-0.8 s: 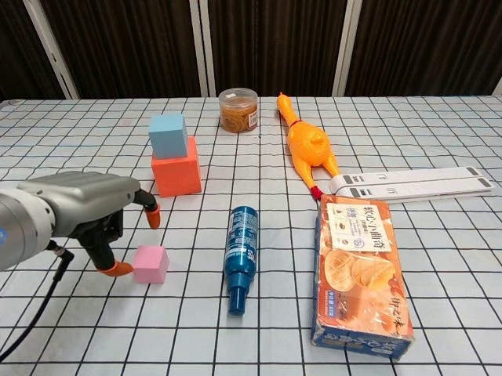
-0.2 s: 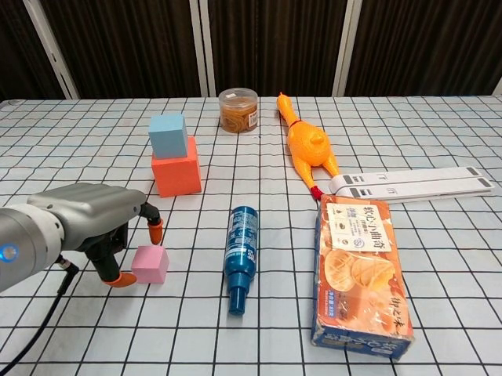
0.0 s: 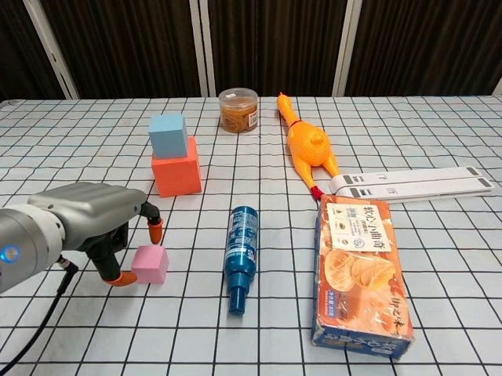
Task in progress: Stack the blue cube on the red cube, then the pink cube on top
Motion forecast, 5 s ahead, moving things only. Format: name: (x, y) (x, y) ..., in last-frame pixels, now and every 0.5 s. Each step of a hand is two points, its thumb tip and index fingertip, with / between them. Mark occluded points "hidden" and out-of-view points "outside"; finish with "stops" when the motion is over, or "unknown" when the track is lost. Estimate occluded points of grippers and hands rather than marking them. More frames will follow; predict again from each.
pink cube: (151, 265) (151, 265) (147, 263) (147, 250) (127, 131) (114, 31) (129, 57) (131, 77) (141, 93) (159, 106) (159, 107)
grey robot hand with orange fingertips: (136, 277)/(156, 243) (144, 280)/(162, 247) (141, 275)/(157, 247) (143, 258)/(158, 234) (123, 137)/(133, 111) (110, 33)/(113, 9) (126, 60)/(133, 39) (128, 79)/(135, 62) (138, 95)/(146, 79) (156, 108)/(163, 93) (156, 110)/(162, 94)

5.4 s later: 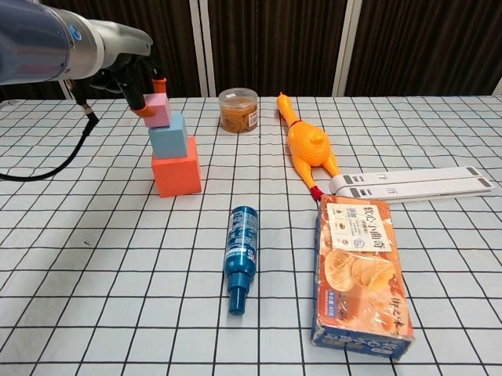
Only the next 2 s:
grey robot hand with orange fingertips: (154, 112)/(161, 97) (155, 112)/(161, 96) (155, 111)/(162, 96) (157, 113)/(167, 95) (134, 80)/(149, 58)

